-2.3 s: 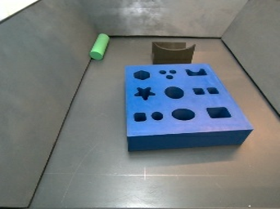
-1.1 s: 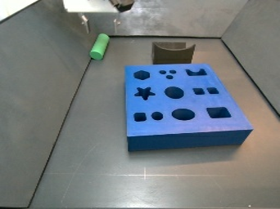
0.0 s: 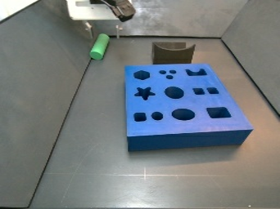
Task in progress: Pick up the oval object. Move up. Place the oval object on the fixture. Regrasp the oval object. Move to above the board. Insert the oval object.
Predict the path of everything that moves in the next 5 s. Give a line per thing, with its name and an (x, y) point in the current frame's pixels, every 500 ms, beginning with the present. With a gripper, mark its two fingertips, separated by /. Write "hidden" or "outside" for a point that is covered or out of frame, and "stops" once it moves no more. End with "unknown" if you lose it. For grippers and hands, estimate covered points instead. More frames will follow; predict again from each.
green oval peg: (100, 47) (107, 47) (109, 48) (114, 48) (112, 47) (112, 44) (112, 36) (111, 27) (110, 17) (107, 5) hidden
gripper: (117, 38)/(95, 38) (126, 44)/(104, 44) (127, 49)/(105, 49) (120, 49)/(111, 49) (118, 49)/(108, 48) (119, 46)/(109, 46) (119, 38)/(109, 38) (119, 29)/(108, 29) (118, 18)/(107, 19) (117, 5)/(105, 5) outside

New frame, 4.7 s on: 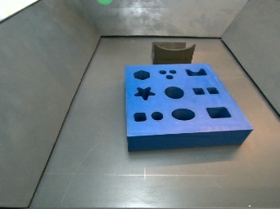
green oval peg: (106, 0) hidden hidden hidden (151, 0) (160, 0) (169, 0) (176, 1) (176, 24) (175, 43) (173, 46)
gripper: outside outside outside outside outside/(145, 2) (168, 4)/(155, 6) (177, 5)/(164, 6) (184, 9)/(171, 10) (182, 31)/(169, 31) (181, 49)/(169, 48) (188, 50)/(162, 50)

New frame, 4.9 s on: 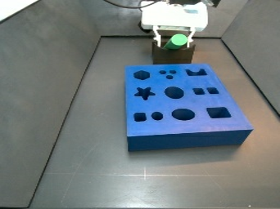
gripper: (186, 50)/(164, 50) (191, 37)/(164, 37) (195, 17)/(166, 16) (179, 19)/(150, 17) (164, 19)/(135, 18) (152, 45)/(123, 40) (149, 49)/(126, 39) (147, 50)/(130, 34) (145, 51)/(135, 29) (140, 51)/(139, 23) (136, 50)/(140, 22)

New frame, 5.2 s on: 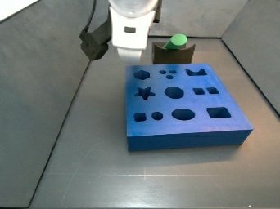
green oval peg: (173, 46) (173, 46) (173, 46) hidden hidden (176, 41) (189, 22) (198, 4) (178, 0) (143, 1) (137, 2)
gripper: (136, 50)/(139, 22) (137, 50)/(138, 22) (150, 50)/(150, 21) (162, 50)/(162, 22) (170, 51)/(171, 22) (175, 43)/(176, 30) (191, 24)/(192, 9) (204, 0)/outside outside outside outside

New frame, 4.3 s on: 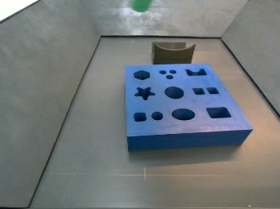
green oval peg: (146, 0) (139, 2) (133, 3) (129, 5) (137, 7) (154, 26) (175, 36) (181, 35) (183, 36) (189, 41) (195, 47)
gripper: outside outside outside outside outside outside outside outside (205, 0)/outside (205, 13)/(187, 6) (200, 22)/(190, 14)

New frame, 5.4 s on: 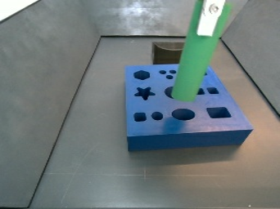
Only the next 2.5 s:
green oval peg: (200, 51) (200, 60) (199, 69) (199, 78) (202, 79) (202, 82)
gripper: (206, 35)/(201, 26) (216, 53)/(211, 43) (205, 62)/(201, 52) (205, 66)/(201, 55) (213, 68)/(207, 57) (212, 71)/(207, 60)

